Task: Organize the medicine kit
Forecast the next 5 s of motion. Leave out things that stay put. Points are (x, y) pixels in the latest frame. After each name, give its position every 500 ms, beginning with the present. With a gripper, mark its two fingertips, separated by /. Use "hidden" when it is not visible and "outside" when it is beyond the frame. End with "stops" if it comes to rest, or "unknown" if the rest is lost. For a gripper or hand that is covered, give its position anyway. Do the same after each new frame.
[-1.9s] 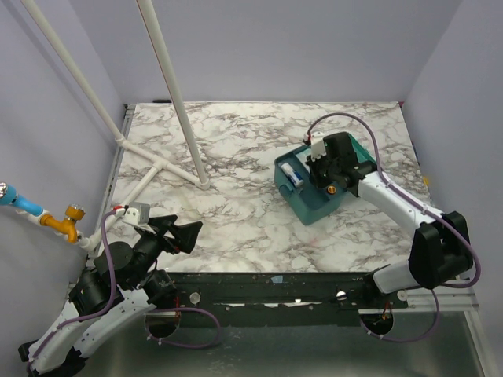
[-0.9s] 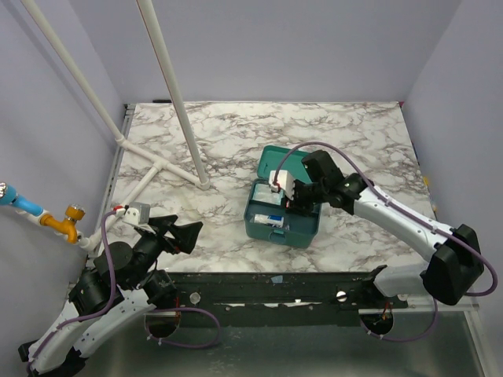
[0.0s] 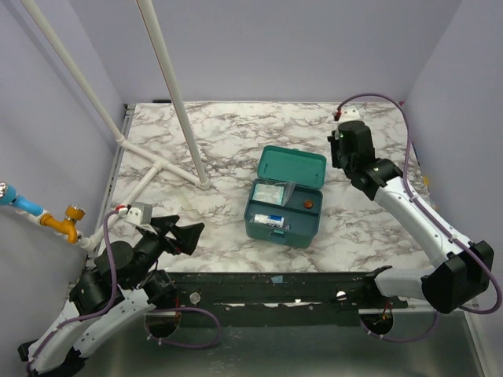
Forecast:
robot's left gripper: (178, 216)/(202, 223) (204, 219)/(229, 229) (227, 212)/(252, 221) (234, 208)/(253, 213) (242, 206)/(252, 209) (246, 204)/(246, 205) (244, 204)/(245, 204) stops
robot's right gripper: (338, 151)/(339, 150) (345, 164)/(345, 164) (338, 179)/(338, 179) (337, 183)/(337, 183) (335, 185)/(335, 185) (331, 183)/(331, 183) (331, 191)/(331, 191) (331, 182)/(331, 182) (324, 175)/(324, 175) (322, 160)/(322, 160) (319, 160)/(319, 160)

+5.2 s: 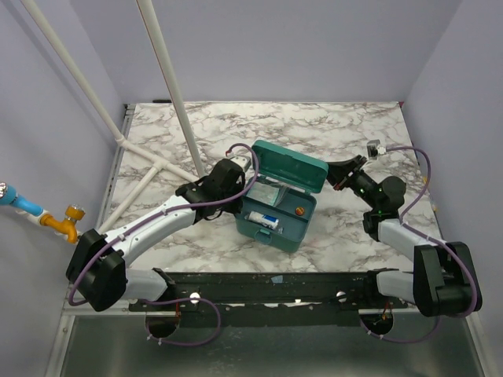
teal medicine box: (281, 196) (277, 200) (274, 205) (272, 212) (269, 219) (269, 221) (270, 221) (269, 221) (266, 219) (262, 213) (262, 208)
white and blue bandage roll: (263, 220) (259, 225) (255, 228) hidden hidden hidden hidden hidden hidden hidden hidden
robot's left gripper: (241, 204)/(242, 204) (233, 211)/(234, 211) (234, 209)/(238, 210) (233, 193)/(246, 196) (211, 196)/(229, 200) (210, 203)/(231, 207) (214, 204)/(236, 207) (225, 203)/(246, 207) (227, 211)/(246, 215) (227, 218)/(243, 221) (238, 232)/(251, 233)
robot's right gripper: (317, 163)/(317, 163) (316, 165)/(316, 165) (310, 170)/(310, 170) (305, 176)/(305, 176) (299, 188)/(299, 188) (302, 186)/(302, 186) (320, 196)/(320, 196) (318, 228)/(318, 228) (303, 223)/(303, 223) (295, 205)/(295, 205) (280, 181)/(280, 181)

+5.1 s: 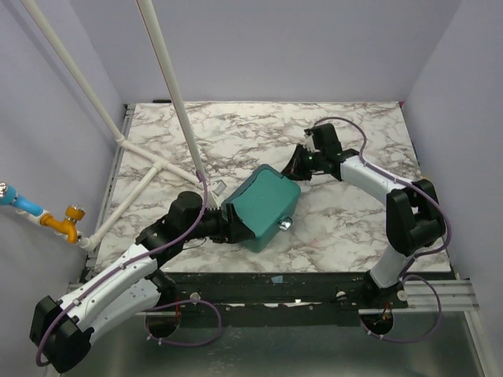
teal medicine box: (262, 207) (264, 206) (264, 206) (264, 206) (264, 206) (266, 210) (274, 219) stops
robot's left gripper: (242, 232)/(255, 234) (258, 233)/(269, 235) (248, 205)/(264, 212) (226, 195)/(246, 196) (237, 189)/(256, 192) (242, 201)/(258, 206) (249, 212)/(265, 217) stops
robot's right gripper: (279, 177)/(279, 177) (313, 153)/(313, 153) (322, 177)/(325, 178) (313, 204)/(313, 204) (306, 205)/(307, 205) (309, 218)/(311, 220) (310, 224)/(311, 225) (309, 222)/(310, 222) (313, 221)/(316, 223) (316, 218)/(320, 222) (310, 222)/(314, 226)

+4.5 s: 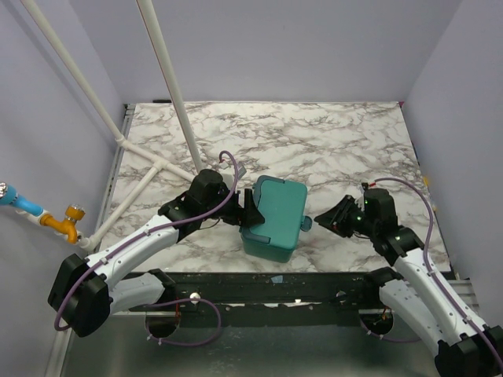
teal medicine box: (274, 219) (274, 219) (276, 219) (278, 218) (280, 218) (283, 219) (286, 219) stops
robot's left gripper: (248, 214)/(264, 219) (248, 214)/(264, 219) (249, 214)/(264, 219) (251, 214)/(266, 220) (252, 213)/(268, 219) (246, 198)/(265, 205) (282, 209)/(297, 217) (294, 212)/(308, 221) (298, 211)/(312, 220) stops
robot's right gripper: (316, 218)/(320, 222) (310, 222)/(313, 226) (309, 222)/(310, 224) (313, 223)/(314, 223) (319, 216)/(319, 216) (322, 217)/(323, 218) (323, 218)/(323, 218) (327, 215)/(327, 216) (326, 212)/(327, 212) (321, 209)/(323, 210) (317, 206)/(320, 208)

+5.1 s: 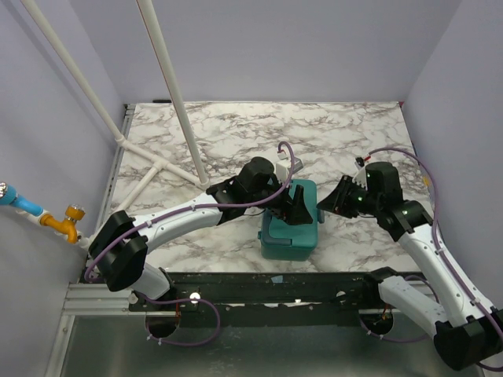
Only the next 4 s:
robot's left gripper: (299, 210)/(312, 220) (299, 211)/(312, 220) (298, 210)/(311, 220) (298, 211)/(311, 220) (297, 211)/(310, 221) (288, 211)/(303, 221) (256, 194)/(276, 206) (205, 200)/(233, 210) (185, 217)/(211, 224)
robot's right gripper: (319, 205)/(322, 206) (321, 211)/(324, 212) (319, 212)/(320, 213) (314, 211)/(315, 212) (310, 211)/(311, 212) (319, 204)/(324, 208) (329, 183)/(348, 190) (340, 187)/(361, 192) (342, 192)/(361, 199)

